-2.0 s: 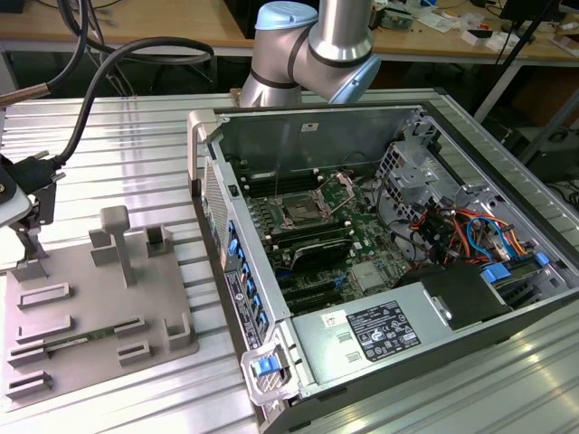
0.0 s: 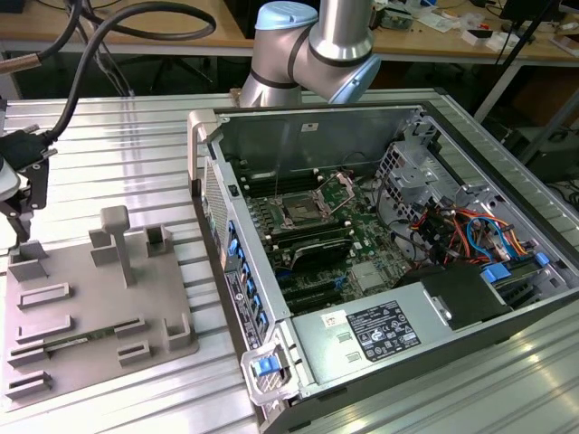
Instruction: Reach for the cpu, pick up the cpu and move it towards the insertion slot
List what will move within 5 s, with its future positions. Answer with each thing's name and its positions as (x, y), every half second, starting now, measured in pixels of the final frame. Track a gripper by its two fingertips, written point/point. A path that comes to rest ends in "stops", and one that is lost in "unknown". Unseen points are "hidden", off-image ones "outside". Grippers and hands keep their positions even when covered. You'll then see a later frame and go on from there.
silver square CPU: (0, 239) (0, 235) (0, 231) (0, 229) (0, 227) (0, 227) (0, 226) (0, 223) stops
gripper: (26, 236)/outside (23, 232)/outside (21, 228)/outside (19, 225)/outside (18, 223)/outside (18, 223)/outside (24, 222)/outside (25, 222)/outside (23, 217)/outside stops

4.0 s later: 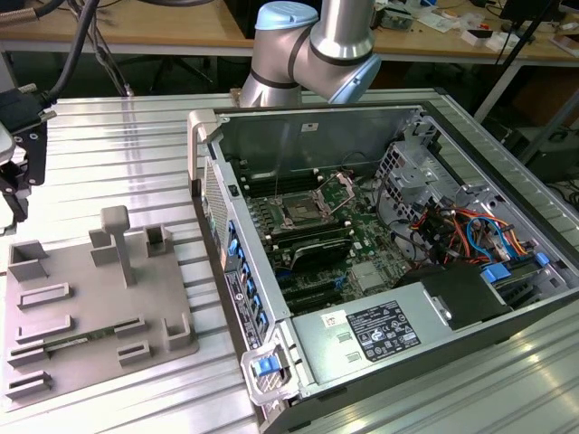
silver square CPU: (0, 220) (0, 220) (0, 219) (0, 218) (0, 218) (0, 214) (0, 209) (0, 205) (0, 202) stops
gripper: (23, 217)/outside (23, 217)/outside (26, 217)/outside (31, 216)/outside (32, 216)/outside (30, 214)/outside (27, 208)/outside (24, 203)/outside stops

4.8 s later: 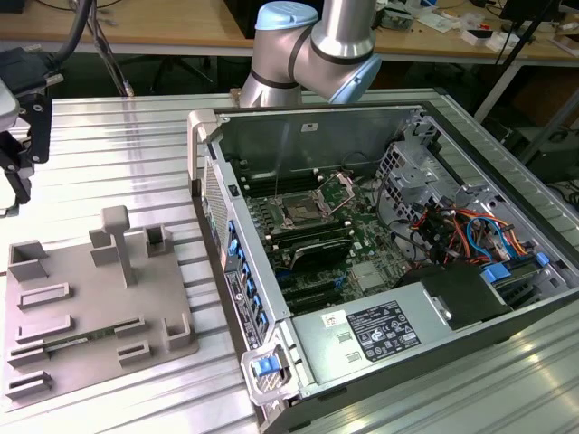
silver square CPU: (0, 201) (1, 200) (5, 198) (14, 197) (16, 197) (18, 197) (20, 197) (22, 196) (24, 196) (27, 196) (35, 194)
gripper: (25, 200)/outside (30, 199)/outside (48, 198)/outside (52, 197)/outside (53, 197)/outside (56, 197)/outside (57, 197)/outside (58, 197)/outside (59, 197)/(0, 205) (62, 197)/(4, 205) (67, 196)/(9, 205)

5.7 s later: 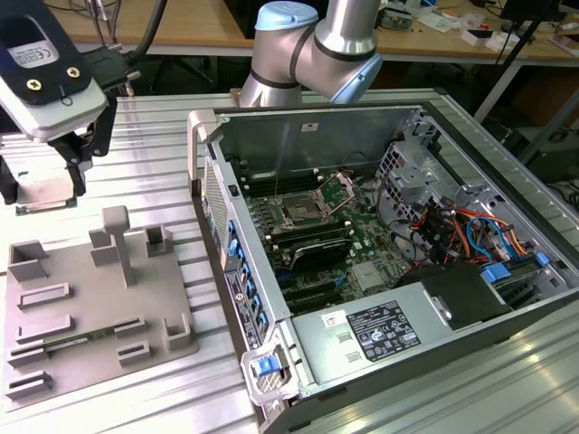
silver square CPU: (45, 192) (63, 189) (81, 187) (97, 185) (107, 184) (117, 183) (123, 182) (129, 181) (139, 180) (150, 179) (160, 178)
gripper: (78, 192)/(21, 201) (95, 191)/(40, 199) (111, 189)/(57, 197) (126, 187)/(74, 194) (136, 186)/(84, 193) (145, 185)/(95, 192) (150, 184)/(100, 192) (155, 184)/(106, 191) (166, 183)/(118, 190) (174, 182)/(127, 189) (183, 181)/(137, 187)

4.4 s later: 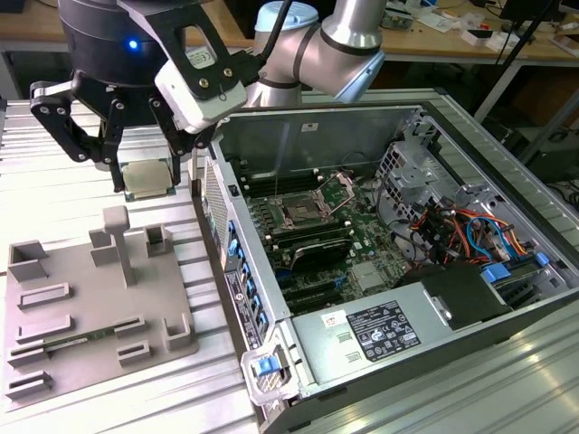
silver square CPU: (147, 179) (158, 178) (169, 177) (182, 176) (192, 175) (201, 174) (211, 173) (222, 172) (234, 171) (246, 170) (257, 169)
gripper: (173, 182)/(125, 189) (181, 181)/(134, 188) (192, 180)/(147, 186) (203, 179)/(159, 185) (214, 178)/(170, 184) (221, 177)/(178, 183) (229, 176)/(187, 182) (238, 175)/(197, 181) (248, 174)/(208, 180) (260, 173)/(221, 179) (272, 172)/(234, 177)

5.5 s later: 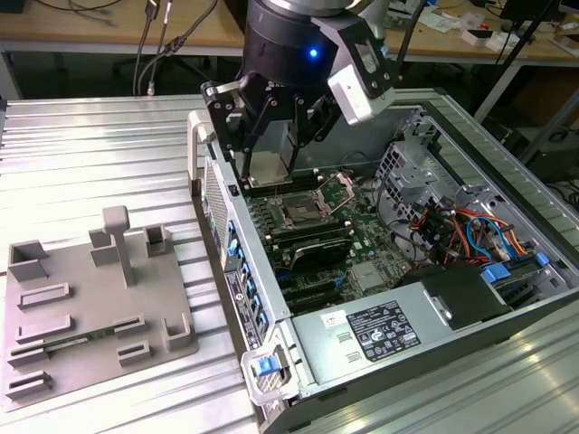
silver square CPU: (267, 168) (277, 168) (286, 167) (294, 165) (302, 165) (311, 164) (319, 164) (325, 162) (330, 160) (334, 158) (339, 156)
gripper: (281, 171)/(244, 176) (291, 170)/(255, 175) (299, 170)/(264, 174) (307, 169)/(272, 173) (314, 168)/(280, 172) (321, 167)/(288, 172) (328, 167)/(295, 171) (336, 166)/(303, 170) (341, 164)/(309, 168) (344, 163)/(312, 166) (349, 160)/(318, 163)

